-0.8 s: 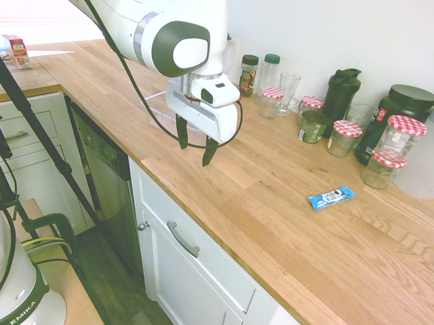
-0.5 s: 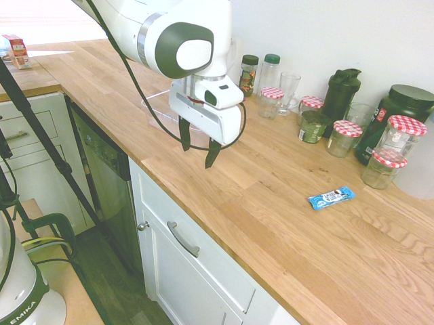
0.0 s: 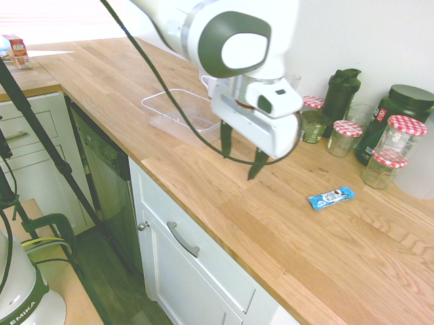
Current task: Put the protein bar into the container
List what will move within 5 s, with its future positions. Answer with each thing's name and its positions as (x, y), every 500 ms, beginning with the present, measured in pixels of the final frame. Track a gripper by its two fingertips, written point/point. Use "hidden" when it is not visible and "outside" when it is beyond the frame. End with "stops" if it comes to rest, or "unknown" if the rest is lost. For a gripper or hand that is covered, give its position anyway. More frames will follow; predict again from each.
blue protein bar: (332, 198) (332, 198) (332, 198) (332, 198) (332, 198) (332, 198) (326, 190) (305, 159) (284, 128) (254, 100) (213, 98)
gripper: (260, 180)/(237, 158) (322, 192)/(296, 168) (329, 205)/(305, 181) (332, 212)/(308, 188) (343, 210)/(319, 187) (342, 214)/(318, 191) (336, 208)/(320, 193) (331, 202)/(324, 196) (325, 154)/(319, 149) (249, 100)/(243, 98) (209, 98)/(205, 97)

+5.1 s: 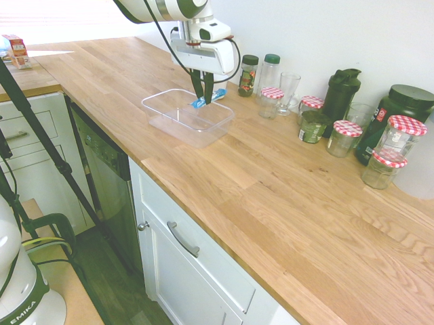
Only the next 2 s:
blue protein bar: (208, 98) (206, 108) (205, 116) (204, 123) (203, 129)
gripper: (208, 101)/(203, 99) (205, 111)/(201, 110) (208, 122)/(203, 120) (207, 124)/(203, 123) (210, 121)/(202, 119)

